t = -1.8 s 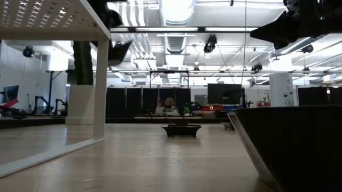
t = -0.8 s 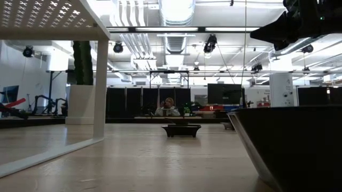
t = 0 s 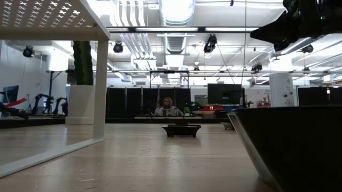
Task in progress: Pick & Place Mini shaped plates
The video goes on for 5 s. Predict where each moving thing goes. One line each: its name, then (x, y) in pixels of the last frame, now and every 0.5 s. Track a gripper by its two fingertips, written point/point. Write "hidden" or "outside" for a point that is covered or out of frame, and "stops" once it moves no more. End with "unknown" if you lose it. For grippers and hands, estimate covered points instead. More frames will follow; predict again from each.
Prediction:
robot's left gripper: outside outside outside outside (138, 19)/(140, 18) stops
robot's right gripper: (250, 35)/(250, 35) (250, 35)/(250, 35) (250, 35)/(250, 35) (251, 36)/(250, 37) (252, 44)/(252, 44) (253, 67)/(253, 68) (269, 83)/(269, 84) (287, 91)/(286, 93) (291, 112)/(289, 116) (281, 107)/(280, 112) (281, 109)/(279, 113)

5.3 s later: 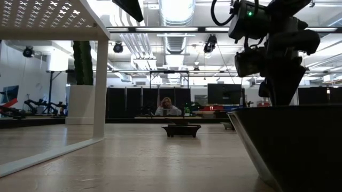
black wavy square mini plate: hidden hidden hidden (236, 77) (212, 59) (189, 40) (180, 34) (178, 29) stops
robot's left gripper: (140, 20)/(141, 20) (140, 20)/(141, 20) (140, 20)/(141, 20) (141, 19)/(142, 19) (160, 13)/(161, 13) (164, 18)/(165, 18) (166, 13)/(167, 14) (163, 11)/(164, 13) (163, 11)/(164, 13) (163, 16)/(164, 18) (163, 18)/(163, 18)
robot's right gripper: (281, 114)/(279, 117) (282, 122)/(280, 125) (272, 124)/(272, 124) (221, 66)/(221, 66) (188, 41)/(188, 41) (178, 29)/(178, 29) (181, 30)/(181, 30) (179, 26)/(179, 26) stops

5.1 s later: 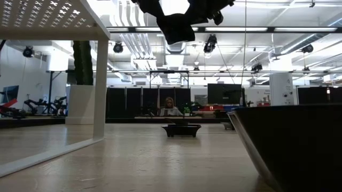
black wavy square mini plate: (176, 28) (176, 28) (175, 27) (174, 26) (174, 26) (173, 26) (171, 25) (156, 20) (115, 3) hidden hidden
robot's left gripper: (163, 18)/(163, 18) (162, 19)/(163, 20) (161, 18)/(162, 20) (159, 17)/(160, 19) (160, 18)/(161, 19) (160, 19)/(160, 19) (160, 19)/(160, 19) (149, 18)/(149, 18) (110, 7)/(110, 7) outside outside
robot's right gripper: (179, 24)/(179, 24) (178, 23)/(178, 23) (178, 21)/(178, 21) (178, 21)/(178, 21) (178, 21)/(178, 21) (178, 21)/(178, 21) (176, 18)/(179, 19) (185, 5)/(190, 9) outside outside outside

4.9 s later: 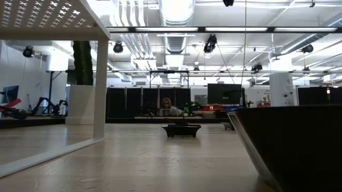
robot's right gripper: outside outside outside outside outside outside outside (204, 17)/(204, 17) (215, 53)/(215, 53) (214, 67)/(214, 67) (205, 85)/(205, 87)

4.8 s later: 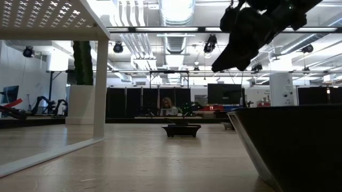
black footed rectangular mini plate: (181, 130) (181, 130) (181, 130) (182, 127) (183, 123) (184, 127) (186, 125) (178, 124) (142, 66) (137, 47) (132, 32)
robot's left gripper: outside outside outside outside outside outside outside outside outside (113, 4)/(114, 4) (124, 14)/(126, 15)
robot's right gripper: (212, 69)/(212, 72) (189, 94)/(188, 97) (187, 118)/(186, 119) (190, 131)/(189, 132) (186, 127)/(186, 127) (186, 126)/(185, 127) (193, 131)/(192, 132) (184, 120)/(184, 120) (152, 64)/(152, 65) (141, 36)/(141, 36) (143, 32)/(143, 32)

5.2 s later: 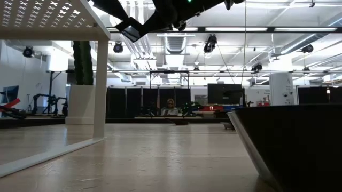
black footed rectangular mini plate: (131, 29) (130, 28) (130, 26) (128, 27) (113, 20) (87, 3) hidden hidden hidden hidden hidden
robot's left gripper: (125, 19)/(128, 19) (126, 22)/(129, 22) (127, 22)/(127, 22) (127, 22)/(127, 22) (118, 21)/(118, 21) outside outside outside outside outside outside
robot's right gripper: (142, 30)/(142, 30) (141, 28)/(141, 28) (141, 27)/(141, 27) (140, 26)/(141, 26) (140, 5)/(144, 8) outside outside outside outside outside outside

